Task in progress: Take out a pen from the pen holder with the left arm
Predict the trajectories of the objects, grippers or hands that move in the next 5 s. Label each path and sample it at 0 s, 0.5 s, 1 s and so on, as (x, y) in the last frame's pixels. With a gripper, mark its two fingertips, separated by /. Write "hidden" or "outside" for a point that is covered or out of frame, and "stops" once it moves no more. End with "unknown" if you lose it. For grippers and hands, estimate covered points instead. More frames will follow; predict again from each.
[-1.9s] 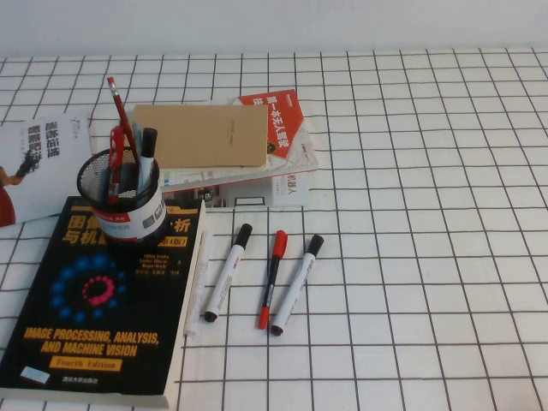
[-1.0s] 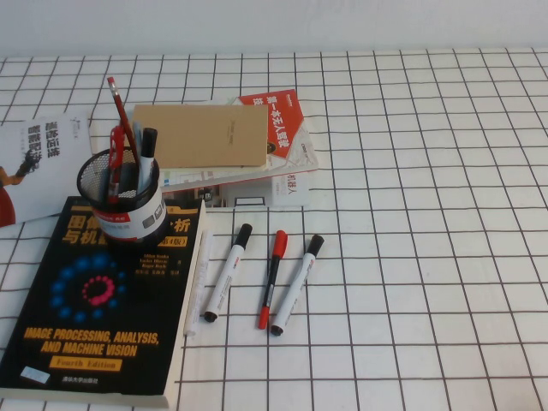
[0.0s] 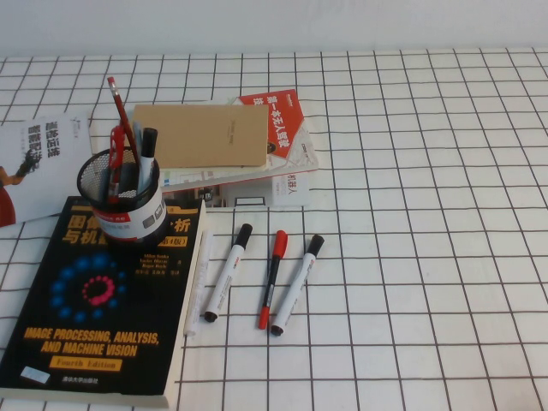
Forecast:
white marker with black cap: (144, 177) (144, 177) (144, 177) (144, 177) (144, 177) (144, 177) (144, 177) (144, 177) (140, 169) (136, 159) (138, 161)
black robot gripper: outside outside outside outside outside (73, 139)/(129, 152) (117, 137)/(172, 152) (134, 134)/(187, 150) (135, 120)/(178, 133) (135, 104)/(165, 112) (136, 101)/(159, 106)

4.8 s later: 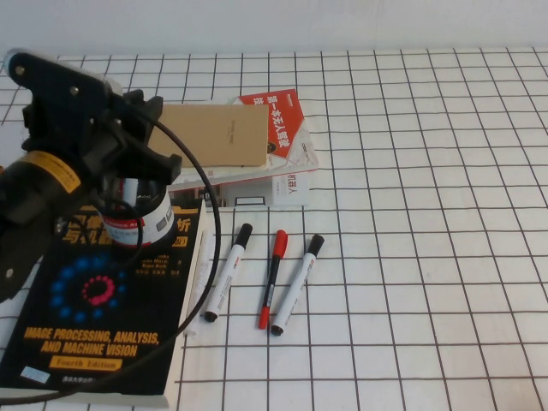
white marker with black cap: (134, 152) (145, 173) (163, 208) (200, 280) (212, 275) (229, 274) (243, 275) (245, 282) (246, 289) stops
black robot gripper: (135, 94)/(158, 100) (137, 111)/(160, 115) (150, 144)/(174, 146) (197, 221)/(220, 223) (208, 219)/(231, 221) (224, 217)/(248, 219) (238, 218)/(262, 220) (241, 229)/(266, 231) (245, 240)/(271, 243) (246, 218)/(280, 225) (243, 146)/(298, 161)

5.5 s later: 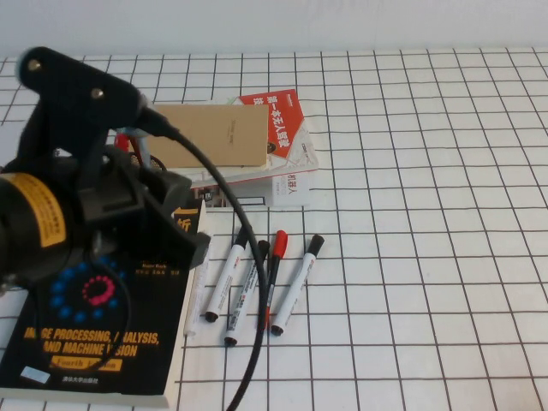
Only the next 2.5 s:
black robot gripper: (120, 165)/(188, 182) (70, 219)/(137, 241) (16, 276)/(82, 297) outside outside outside

